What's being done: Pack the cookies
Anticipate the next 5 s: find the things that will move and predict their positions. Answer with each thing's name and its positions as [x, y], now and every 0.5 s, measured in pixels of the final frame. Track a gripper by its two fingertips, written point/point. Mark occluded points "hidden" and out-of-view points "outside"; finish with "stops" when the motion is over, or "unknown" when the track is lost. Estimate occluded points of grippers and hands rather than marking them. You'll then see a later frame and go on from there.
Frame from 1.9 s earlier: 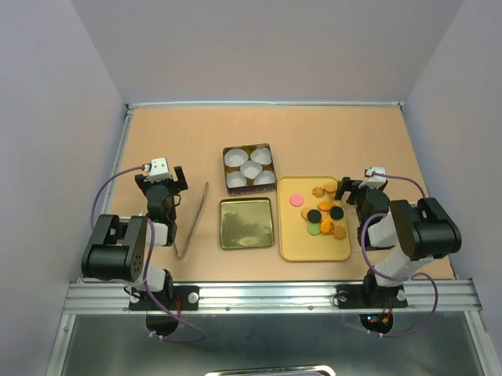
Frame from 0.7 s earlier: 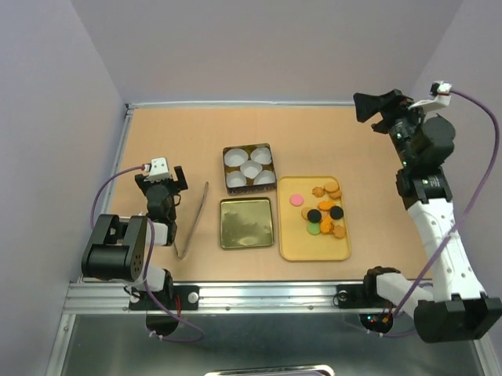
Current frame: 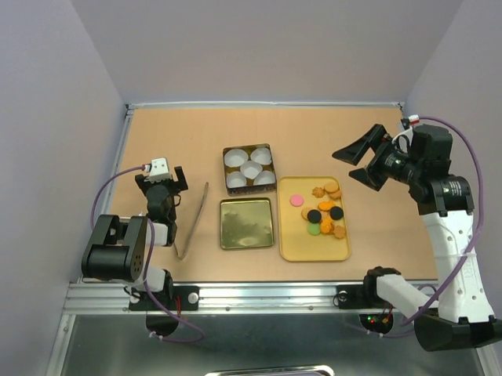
metal tongs: [182, 219] [182, 219] [182, 219] [182, 219] [182, 219] [182, 219] [182, 219] [182, 219] [184, 216] [186, 211] [197, 199]
robot's left gripper: [151, 174]/[176, 169] [137, 152]/[162, 142] [145, 157]/[171, 143] [157, 233]/[181, 216] [168, 232]/[195, 223] [171, 236]/[198, 230] [171, 243]/[197, 235] [172, 244]/[193, 237] [175, 242]/[199, 234] [186, 237]/[197, 233] [191, 220]/[197, 218]
robot's right gripper: [334, 153]/[349, 171] [342, 167]/[361, 186] [330, 171]/[349, 187] [320, 182]/[338, 195] [321, 190]/[339, 201] [322, 195]/[341, 206] [321, 197]/[340, 208] [318, 201]/[337, 210] stops

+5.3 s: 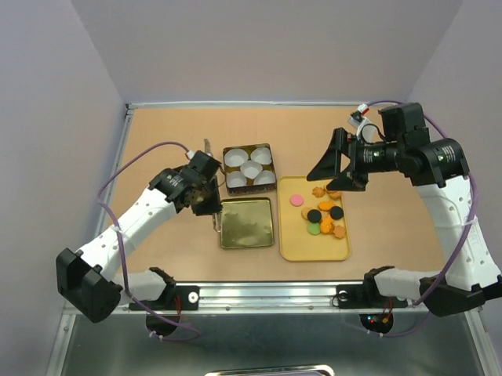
metal tongs: [212, 185] [293, 207] [274, 172] [260, 130] [282, 115] [266, 110] [278, 110] [280, 113] [283, 107] [293, 103] [302, 101]
robot's left gripper: [214, 212]/[220, 211] [282, 231]/[289, 233] [289, 211]/[297, 212] [274, 158]/[279, 158] [307, 151]/[311, 152] [285, 149]/[287, 150] [308, 152]/[311, 153] [306, 154]/[308, 155] [306, 150]/[309, 152] [331, 148]/[334, 150] [331, 142]/[333, 143]
robot's right gripper: [307, 177]/[325, 187] [300, 161]/[318, 172] [310, 157]/[328, 166] [299, 130]/[302, 137] [287, 135]/[284, 134] [298, 124]/[295, 118] [291, 121]/[290, 116] [297, 126]/[298, 120] [289, 122]/[291, 119] [287, 125]/[287, 123] [291, 124]/[291, 123]

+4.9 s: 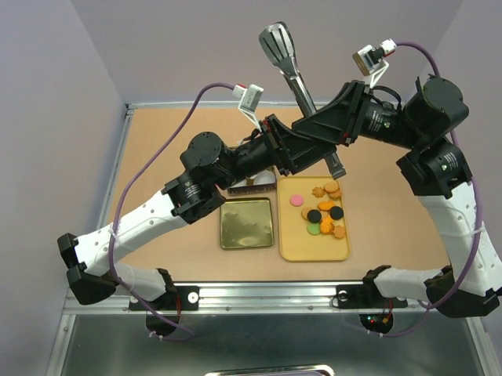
metal tongs: [302, 100] [302, 103] [299, 105] [301, 137] [305, 161] [309, 183] [314, 204] [304, 198] [304, 198] [303, 202] [305, 203]
robot's left gripper: [332, 141]/[334, 143] [332, 142]/[334, 143] [306, 157]/[309, 161] [223, 164]/[237, 160] [196, 164]/[219, 159] [199, 180]/[221, 177] [201, 182]/[222, 178] [201, 180]/[223, 176] stops
robot's right gripper: [292, 125]/[291, 124] [291, 124]/[291, 124] [289, 123]/[289, 122] [283, 141]/[286, 142] [310, 207]/[313, 208] [312, 221]/[315, 222] [306, 216]/[315, 219] [296, 207]/[307, 210] [299, 209]/[312, 212] [296, 213]/[310, 216] [300, 216]/[314, 218]

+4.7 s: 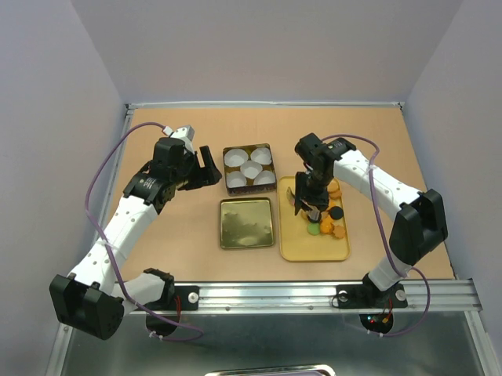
metal tongs: [303, 202] [306, 204] [302, 208] [303, 210] [296, 194] [286, 176] [262, 158] [247, 161] stops
pink round cookie: [296, 200] [296, 200] hidden hidden hidden [276, 165] [249, 146] [232, 151] [231, 153] [232, 158] [233, 161]
robot's left gripper: [199, 179]/[221, 175] [198, 178]/[220, 174] [197, 178]/[219, 174] [196, 180]/[218, 176] [196, 181]/[218, 177] [195, 181]/[217, 177] [193, 177]/[215, 173] [191, 178]/[214, 174] stops
robot's right gripper: [297, 214]/[310, 217] [300, 216]/[314, 218] [297, 221]/[311, 223] [299, 222]/[308, 223] [294, 206]/[304, 207] [283, 186]/[292, 187] [257, 169]/[266, 170] [242, 172]/[250, 174] stops

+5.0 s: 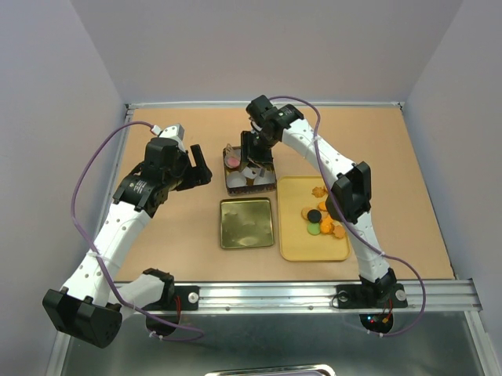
metal tongs: [246, 160] [270, 167] [296, 177] [322, 196] [322, 202] [321, 204] [320, 204] [321, 203] [320, 204] [319, 204] [308, 176]
robot's left gripper: [188, 178]/[211, 174] [189, 177]/[212, 173] [194, 176]/[217, 172] [198, 176]/[220, 173] [199, 180]/[220, 176] stops
robot's right gripper: [240, 171]/[253, 173] [257, 167]/[270, 169] [296, 188]/[310, 191] [316, 207]/[329, 212] [315, 213]/[328, 217] [314, 216]/[328, 220] [311, 212]/[325, 216] [313, 215]/[327, 218] [313, 217]/[326, 219] [313, 215]/[323, 217] [307, 192]/[317, 195]

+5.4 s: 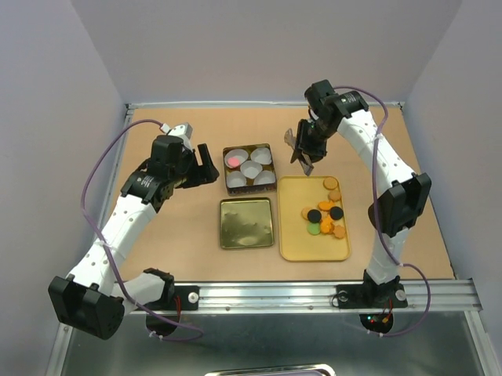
metal tongs: [299, 151] [278, 154] [268, 161] [267, 161] [268, 158] [270, 155] [272, 151] [298, 167] [319, 194] [325, 218] [322, 219]
orange swirl cookie: [290, 138] [267, 143] [258, 152] stops
robot's left gripper: [196, 177]/[218, 173] [194, 170]/[217, 165] [187, 171]/[210, 167] [187, 172]/[210, 168] [185, 173]/[208, 168] [185, 173]/[208, 168] [189, 174]/[212, 171] [198, 167]/[220, 164] [214, 174]/[236, 172] [211, 177]/[233, 175] [208, 181]/[229, 179]
robot's right gripper: [292, 163]/[301, 166] [267, 164]/[276, 167] [264, 171]/[272, 174] [263, 173]/[271, 175] [262, 169]/[272, 172] [264, 168]/[275, 171] [264, 161]/[277, 165] [294, 174]/[308, 178] [314, 213]/[328, 218] [316, 228]/[330, 234] [312, 229]/[325, 235]

